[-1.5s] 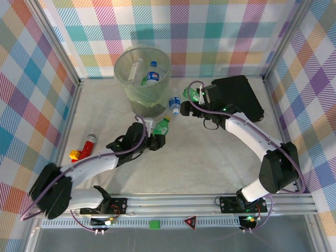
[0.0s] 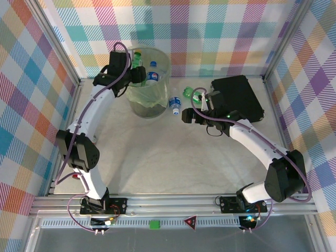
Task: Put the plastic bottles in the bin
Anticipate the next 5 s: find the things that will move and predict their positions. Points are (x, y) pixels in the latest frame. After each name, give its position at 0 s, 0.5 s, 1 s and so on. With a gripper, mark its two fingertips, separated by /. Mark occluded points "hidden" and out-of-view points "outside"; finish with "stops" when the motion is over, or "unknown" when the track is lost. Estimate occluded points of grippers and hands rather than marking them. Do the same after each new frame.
green bottle with yellow cap: (136, 66) (138, 68) (140, 70) stops
green bottle with yellow cap: (195, 96) (195, 96) (195, 96) (195, 97) (194, 97) (193, 98) (195, 93) (191, 81) (168, 66) (155, 61) (156, 59)
robot's left gripper: (128, 73)/(141, 72) (123, 75)/(142, 72) (125, 91)/(141, 86) (125, 121)/(138, 113) (129, 130)/(141, 121) (130, 129)/(142, 119) (129, 131)/(141, 121) (128, 131)/(141, 121) (124, 128)/(137, 119) (127, 127)/(139, 118) (130, 128)/(143, 119)
robot's right gripper: (185, 115)/(201, 116) (185, 114)/(202, 113) (188, 105)/(204, 103) (189, 97)/(204, 94) (185, 99)/(199, 97) (187, 102)/(197, 101) (190, 97)/(198, 97) (186, 83)/(194, 85) (161, 67)/(168, 67) (149, 64)/(156, 65) (149, 62)/(157, 63)

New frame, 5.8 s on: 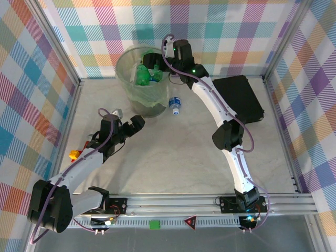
green bottle with yellow cap: (154, 66) (161, 63) (162, 62) (162, 63) (162, 63) (161, 61) stops
clear bottle with blue label and white cap: (175, 101) (175, 101) (175, 101) (175, 101) (175, 101) (175, 101) hidden hidden (179, 101) (155, 69) (139, 59)
robot's left gripper: (130, 129)/(143, 120) (141, 133)/(155, 128) (160, 132)/(176, 129) (174, 119)/(191, 114) (172, 108)/(189, 105) (168, 104)/(184, 101) (170, 107)/(180, 104) (172, 114)/(181, 112) (178, 107)/(186, 106) (163, 75)/(172, 76) (125, 62)/(136, 61)
robot's right gripper: (145, 59)/(159, 61) (153, 54)/(170, 53) (182, 103)/(201, 100) (201, 132)/(220, 133) (204, 126)/(222, 128) (202, 129)/(220, 130) (200, 122)/(219, 124) (197, 118)/(215, 120) (195, 107)/(213, 109) (192, 113)/(210, 116) (193, 117)/(211, 119)

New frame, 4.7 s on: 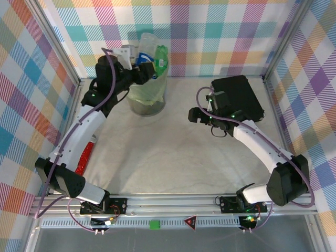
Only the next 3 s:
clear bottle with blue label and white cap: (145, 56) (136, 61) (127, 66) (125, 69) stops
robot's left gripper: (142, 64)/(152, 64) (123, 65)/(133, 63) (119, 67)/(137, 63) (107, 76)/(127, 72) (105, 125)/(124, 121) (105, 132)/(124, 131) (108, 126)/(126, 125)
robot's right gripper: (192, 115)/(209, 117) (194, 118)/(211, 120) (195, 118)/(212, 119) (206, 120)/(225, 119) (222, 126)/(240, 127) (227, 118)/(245, 120) (225, 120)/(243, 122)

